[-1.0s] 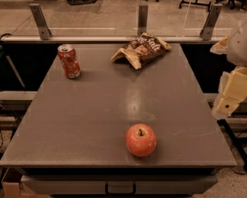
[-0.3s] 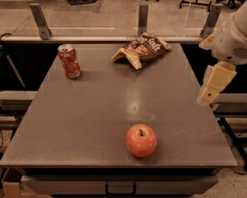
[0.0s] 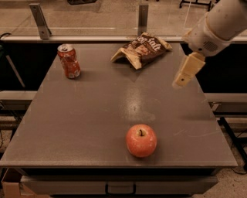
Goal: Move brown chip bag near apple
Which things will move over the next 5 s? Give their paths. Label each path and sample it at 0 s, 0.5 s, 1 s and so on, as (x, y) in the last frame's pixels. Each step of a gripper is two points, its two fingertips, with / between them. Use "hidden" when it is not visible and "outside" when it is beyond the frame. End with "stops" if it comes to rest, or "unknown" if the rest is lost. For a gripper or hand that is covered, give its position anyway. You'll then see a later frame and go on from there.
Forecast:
brown chip bag: (141, 51) (141, 51) (141, 51) (141, 51) (140, 51) (140, 48) (139, 48) (145, 53) (152, 64) (156, 82) (159, 94)
robot gripper: (176, 86)/(183, 38) (145, 73)/(153, 40) (123, 69)/(133, 40) (124, 66)/(132, 41) (125, 64)/(131, 44) (128, 59)/(131, 50) (133, 59)/(134, 54) (143, 59)/(144, 54) (155, 68)/(156, 62) (169, 86)/(168, 79) (182, 99)/(177, 92)

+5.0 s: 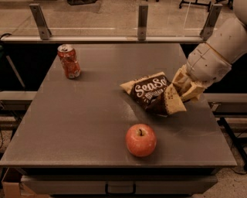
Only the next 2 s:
brown chip bag: (159, 94) (161, 98) (163, 103) (165, 106) (165, 106)
robot gripper: (182, 99)/(177, 92) (189, 110)/(170, 90) (195, 122)/(163, 88) (202, 125)/(160, 81) (208, 113)/(166, 63)

